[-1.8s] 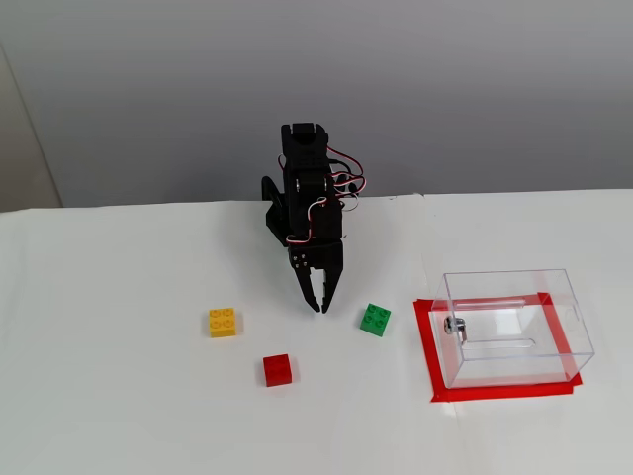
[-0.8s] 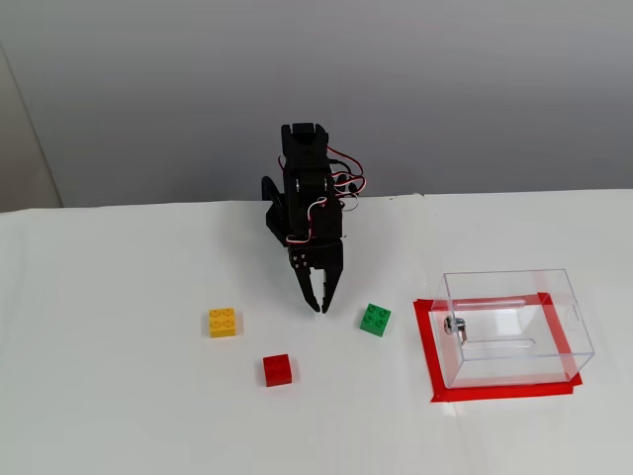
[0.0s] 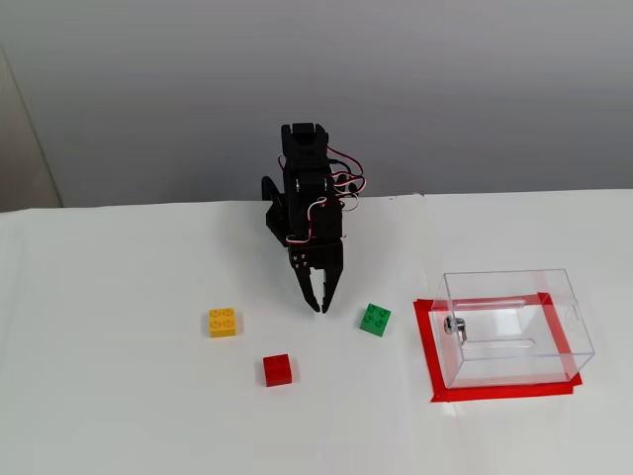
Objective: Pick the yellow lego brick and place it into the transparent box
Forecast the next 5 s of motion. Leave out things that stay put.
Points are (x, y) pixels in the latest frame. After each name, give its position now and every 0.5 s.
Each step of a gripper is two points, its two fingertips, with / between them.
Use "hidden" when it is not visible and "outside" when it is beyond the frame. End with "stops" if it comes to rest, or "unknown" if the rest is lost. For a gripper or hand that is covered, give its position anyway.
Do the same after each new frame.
black robot gripper: (318, 311)/(324, 312) (318, 311)/(324, 312) (318, 311)/(324, 312) (318, 308)/(325, 309) (314, 293)/(321, 294) (283, 268)/(289, 271) (249, 277)/(254, 281) (221, 290)/(224, 293) (194, 299)/(196, 302) (191, 306)/(192, 311) (199, 311)/(203, 321)

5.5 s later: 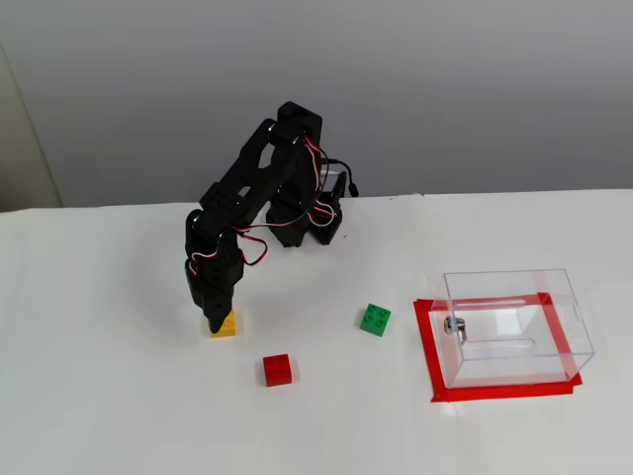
yellow lego brick: (223, 323) (223, 323) (223, 323) (224, 324) (217, 308) (219, 294) (258, 291) (319, 293) (401, 291) (469, 298) (489, 298)
black robot gripper: (208, 315)/(215, 332) (208, 314)/(218, 333) (208, 314)/(221, 335) (208, 314)/(224, 337) (204, 299)/(218, 321) (209, 287)/(223, 308) (243, 287)/(268, 304) (304, 298)/(337, 302) (385, 302)/(419, 294) (454, 312)/(485, 297) (476, 312)/(505, 295)

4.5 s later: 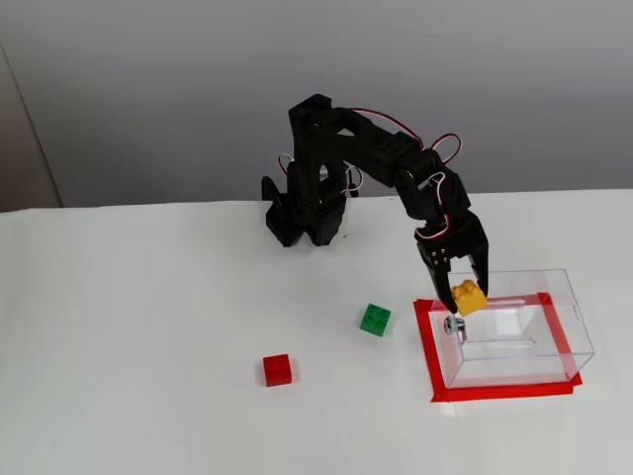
yellow lego brick: (469, 298) (489, 298) (509, 298) (522, 301) (522, 309) (523, 317) stops
black robot gripper: (454, 312)/(485, 297) (476, 312)/(505, 295) (497, 313)/(525, 293) (513, 312)/(537, 292) (518, 307)/(536, 293) (524, 302)/(535, 294) (478, 298)/(486, 295) (398, 296)/(405, 296) (332, 311)/(338, 312) (315, 314)/(321, 315) (321, 317)/(327, 318)

